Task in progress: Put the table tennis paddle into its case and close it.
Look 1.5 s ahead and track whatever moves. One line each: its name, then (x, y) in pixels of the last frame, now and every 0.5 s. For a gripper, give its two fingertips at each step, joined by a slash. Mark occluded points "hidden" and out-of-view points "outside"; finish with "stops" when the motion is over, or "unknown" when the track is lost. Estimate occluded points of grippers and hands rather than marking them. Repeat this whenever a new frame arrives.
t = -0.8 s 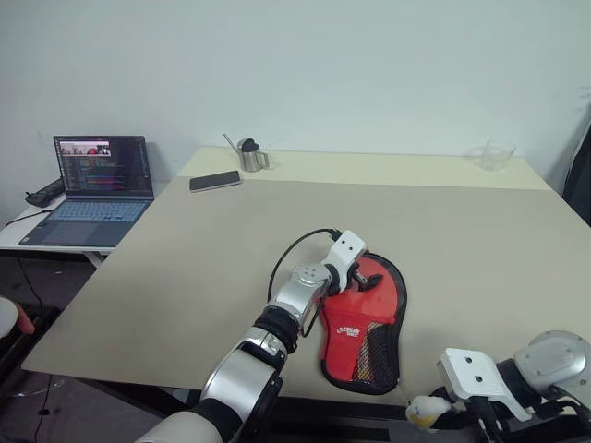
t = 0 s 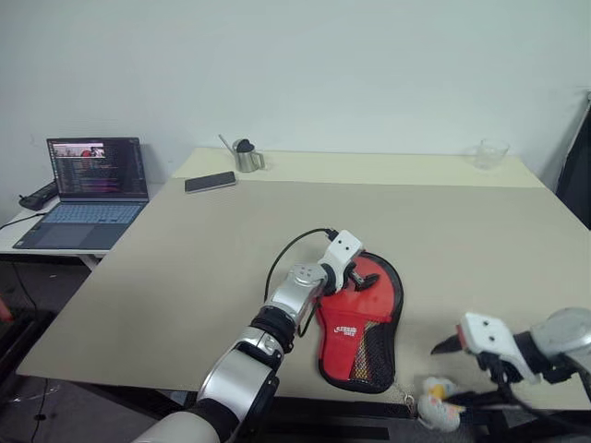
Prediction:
small white and yellow plush keychain: (440, 404) (422, 416) (404, 415) (404, 413)
left gripper: (379, 275)/(375, 276) (332, 265)/(326, 251) (240, 261)/(230, 226) (189, 276)/(179, 241)
right gripper: (442, 400)/(430, 353) (443, 299)/(445, 261) (463, 262)/(466, 229) (489, 245)/(495, 218)

